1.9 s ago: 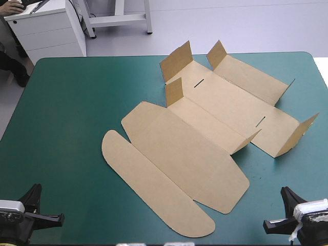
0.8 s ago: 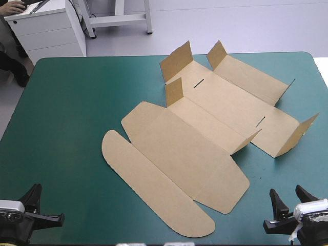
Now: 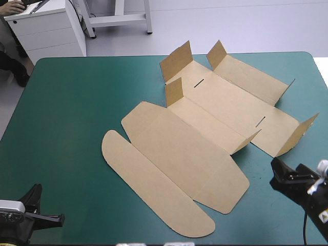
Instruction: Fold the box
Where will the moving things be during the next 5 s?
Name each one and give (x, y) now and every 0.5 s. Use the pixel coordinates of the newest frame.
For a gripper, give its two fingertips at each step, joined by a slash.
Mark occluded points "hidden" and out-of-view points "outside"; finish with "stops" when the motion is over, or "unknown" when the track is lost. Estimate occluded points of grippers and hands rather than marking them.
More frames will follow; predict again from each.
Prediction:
brown cardboard box: (205, 136) (205, 136) (205, 136) (203, 138) (201, 140) (196, 144) (183, 154) (176, 159) stops
left gripper: (36, 184)/(40, 184) (36, 184)/(41, 184) (36, 184)/(41, 184) (36, 184)/(41, 184) (36, 184)/(41, 184) (37, 184)/(41, 184) (37, 184)/(42, 184) (37, 184)/(42, 184) (37, 184)/(42, 184) (32, 184)/(47, 184) (23, 184)/(49, 184)
right gripper: (275, 159)/(300, 165) (251, 131)/(261, 121) (242, 133)/(248, 119) (237, 124)/(242, 113) (233, 112)/(236, 106) (224, 104)/(227, 101) (194, 107)/(195, 104) (172, 110)/(173, 103) (180, 97)/(191, 86) (207, 97)/(227, 90) (236, 137)/(259, 129)

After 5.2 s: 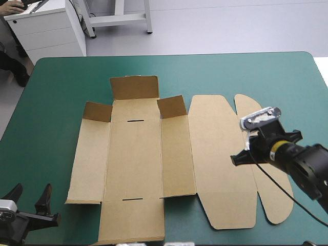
brown cardboard box: (176, 160) (176, 160) (176, 160) (176, 160) (176, 160) (177, 158) (178, 155) (178, 153) (170, 156) (167, 161) (168, 162)
left gripper: (19, 184)/(49, 184) (18, 170)/(45, 169) (16, 155)/(40, 155) (36, 154)/(54, 156) (67, 163)/(72, 172) (80, 163)/(82, 174) (88, 161)/(89, 171) (94, 155)/(94, 164) (90, 131)/(92, 135) (115, 117)/(117, 120) (123, 122)/(124, 126)
right gripper: (245, 152)/(270, 143) (251, 167)/(275, 158) (257, 181)/(281, 173) (256, 188)/(279, 179) (252, 191)/(276, 181) stops

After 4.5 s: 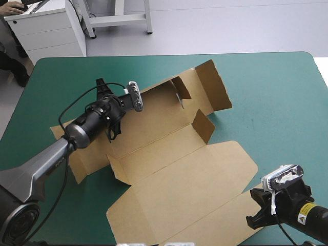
left gripper: (115, 117)/(117, 120) (123, 122)/(124, 126) (131, 128)/(131, 132) (133, 130)/(134, 134) stops
right gripper: (251, 190)/(275, 181) (251, 190)/(275, 181) (251, 190)/(275, 181) (252, 190)/(276, 180) (242, 188)/(268, 178) (245, 141)/(274, 138) (238, 98)/(264, 95) (235, 87)/(259, 84) (235, 96)/(258, 93) (234, 119)/(252, 113) (224, 135)/(238, 126)

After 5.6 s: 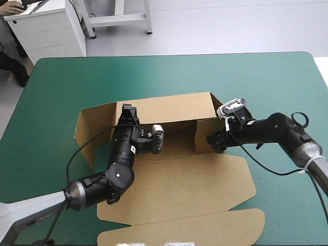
brown cardboard box: (169, 166) (169, 166) (169, 166) (169, 166) (170, 166) (172, 162) (173, 159) (174, 157) (175, 155) (171, 155) (177, 153)
left gripper: (133, 130)/(134, 134) (133, 130)/(134, 134) (133, 130)/(134, 134) (133, 127)/(133, 136) (130, 116)/(130, 143) (135, 124)/(134, 152) (120, 123)/(119, 145) (97, 116)/(95, 132) (74, 110)/(71, 119) (77, 117)/(74, 126) (77, 116)/(74, 126)
right gripper: (208, 138)/(225, 131) (199, 135)/(222, 128) (201, 129)/(219, 125) (210, 126)/(215, 125) (211, 126)/(215, 125) (207, 113)/(212, 112) (206, 106)/(211, 105) (207, 104)/(211, 102) (208, 101)/(212, 100) (206, 99)/(210, 98) (228, 87)/(232, 86)

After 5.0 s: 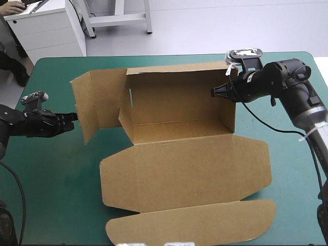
brown cardboard box: (177, 153) (184, 171) (185, 171) (183, 167) (183, 167) (183, 167) (184, 167) (185, 164) (188, 152) (187, 139) (185, 139)
left gripper: (77, 116)/(74, 126) (77, 116)/(74, 126) (77, 116)/(73, 126) (76, 116)/(72, 126) (76, 116)/(72, 126) (77, 117)/(72, 126) (77, 117)/(73, 126) (77, 117)/(72, 126) (73, 118)/(69, 127) (63, 116)/(60, 126) (63, 117)/(60, 126)
right gripper: (229, 87)/(233, 86) (231, 121)/(235, 121) (222, 118)/(226, 118) (212, 111)/(229, 109) (217, 98)/(240, 96) (218, 109)/(240, 106) (210, 123)/(228, 119) (222, 119)/(226, 118) (235, 100)/(239, 99) (247, 89)/(252, 88) (246, 89)/(250, 88)

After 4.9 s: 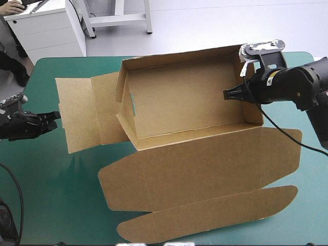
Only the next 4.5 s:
brown cardboard box: (186, 139) (182, 141) (184, 143) (187, 144) (190, 144) (187, 146) (181, 148) (179, 150) (181, 149) (177, 156)
left gripper: (60, 115)/(56, 125) (73, 122)/(70, 129) (96, 114)/(95, 120) (117, 107)/(117, 112) (127, 105)/(127, 109) (130, 105)/(130, 109) (133, 106)/(133, 110) (138, 108)/(138, 112) (130, 105)/(132, 109) (121, 106)/(124, 107)
right gripper: (247, 89)/(252, 88) (242, 89)/(247, 88) (237, 93)/(242, 92) (234, 96)/(238, 95) (235, 96)/(240, 95) (231, 96)/(235, 94) (224, 95)/(228, 94) (219, 94)/(223, 93) (222, 94)/(226, 94) (217, 100)/(222, 99)

